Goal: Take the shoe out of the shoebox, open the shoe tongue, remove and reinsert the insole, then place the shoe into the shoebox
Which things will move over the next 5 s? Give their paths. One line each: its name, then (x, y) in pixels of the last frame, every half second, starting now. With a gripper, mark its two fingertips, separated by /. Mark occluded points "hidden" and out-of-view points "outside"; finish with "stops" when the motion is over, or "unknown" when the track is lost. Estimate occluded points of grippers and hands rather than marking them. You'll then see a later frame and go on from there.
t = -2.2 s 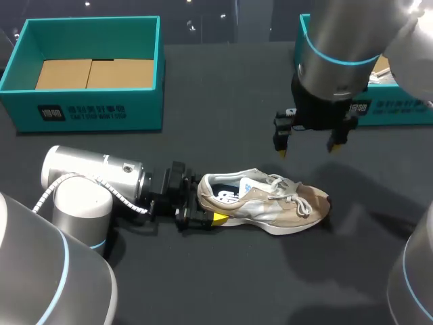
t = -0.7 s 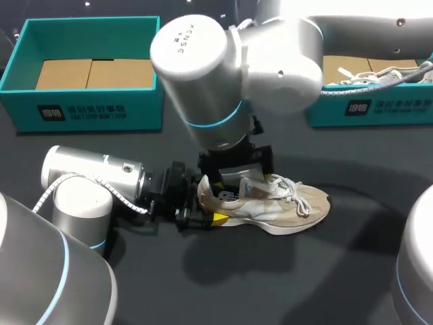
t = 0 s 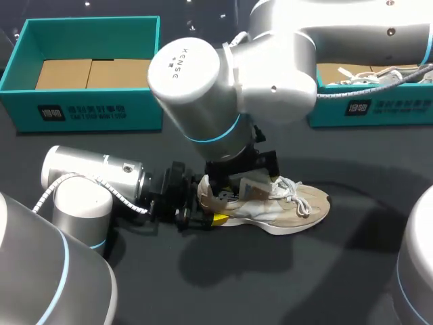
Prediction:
robot's right gripper: (233, 188)/(270, 180) (234, 195)/(270, 184) (245, 195)/(278, 182) (251, 192)/(286, 180) (264, 184)/(283, 179) (267, 183)/(269, 182) (275, 181)/(276, 180) (302, 179)/(304, 178) (309, 187)/(319, 184) (311, 183)/(327, 176) (274, 168)/(287, 156)

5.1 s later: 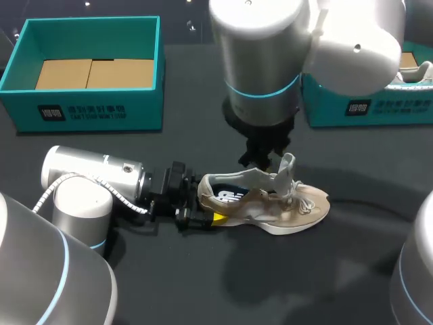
robot's right gripper: (267, 170)/(278, 158) (240, 178)/(240, 178) (229, 186)/(229, 186) (224, 189)/(224, 189) (224, 193)/(224, 193) (226, 193)/(226, 193) (238, 196)/(238, 196) (255, 197)/(256, 191) (255, 202)/(257, 192) (254, 209)/(255, 206) (256, 207)/(256, 206)

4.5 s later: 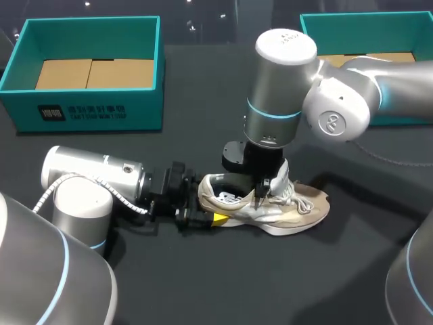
black insole with white logo: (264, 203) (265, 202) (267, 198) (254, 193) (238, 189) (237, 188) (237, 187) (231, 184) (225, 182) (221, 169) (217, 147)
robot's right gripper: (254, 209)/(255, 206) (256, 207)/(256, 206) (261, 197)/(260, 196) (243, 190)/(242, 188) (226, 186)/(225, 185) (228, 190)/(223, 177) (223, 193)/(221, 182) (219, 194)/(219, 185) (208, 183)/(208, 182) (204, 179)/(204, 177) (206, 146)/(206, 145)

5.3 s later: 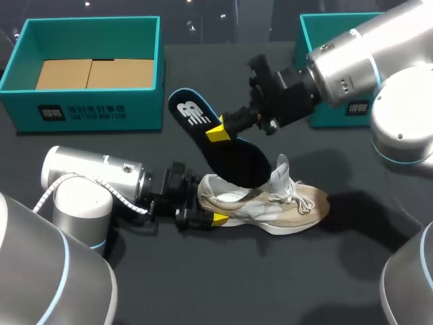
black insole with white logo: (221, 142) (265, 137) (285, 137) (292, 142) (295, 149) (298, 154) stops
robot's left gripper: (229, 191)/(228, 218) (229, 191)/(228, 218) (229, 191)/(228, 218) (229, 191)/(228, 218) (229, 191)/(228, 218) (226, 191)/(225, 220) (210, 185)/(211, 214) (209, 185)/(210, 214) (208, 179)/(209, 206) (209, 177)/(205, 206) (214, 180)/(208, 209)
robot's right gripper: (208, 138)/(208, 137) (252, 128)/(251, 127) (274, 121)/(273, 121) (282, 130)/(282, 129) (288, 137)/(287, 136) (290, 142)/(290, 141) stops

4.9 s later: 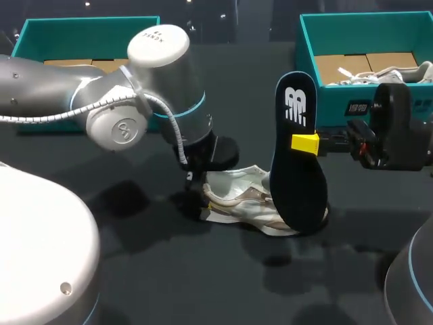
beige and white sneaker: (262, 202) (262, 202) (262, 202) (262, 202) (262, 202) (258, 197) (254, 194) (252, 193) (252, 192) (243, 192) (237, 200)
robot's left gripper: (213, 180)/(207, 209) (219, 172)/(212, 202) (229, 156)/(222, 186) (248, 163)/(242, 189) (250, 182)/(248, 189) (250, 185)/(250, 186) (247, 177)/(246, 177) (246, 175)/(245, 176) (252, 173)/(250, 173) (249, 171)/(248, 172) (246, 180)/(244, 180)

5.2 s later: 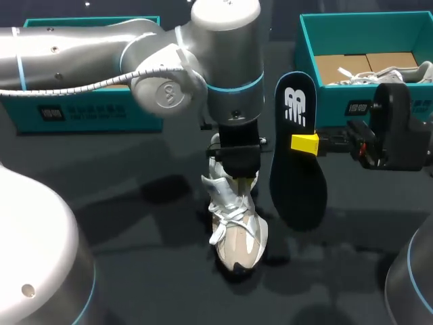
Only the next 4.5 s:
beige and white sneaker: (236, 205) (239, 211) (244, 212) stops
black insole with white logo: (298, 154) (298, 154) (298, 154) (298, 154) (298, 154) (298, 154) (298, 154) (298, 154) (301, 149) (313, 127)
robot's left gripper: (245, 185)/(244, 185) (247, 193)/(246, 193) (256, 194)/(254, 194) (279, 184)/(254, 186) (280, 163)/(242, 171) (287, 127)/(252, 140) (283, 123)/(252, 140) (282, 102)/(258, 126) (276, 88)/(259, 116) (262, 81)/(251, 111)
robot's right gripper: (290, 143)/(290, 142) (290, 143)/(290, 142) (290, 143)/(290, 142) (290, 143)/(290, 142) (290, 143)/(290, 142) (290, 143)/(290, 142) (290, 143)/(290, 142) (290, 143)/(290, 142) (291, 142)/(291, 141) (304, 110)/(304, 109)

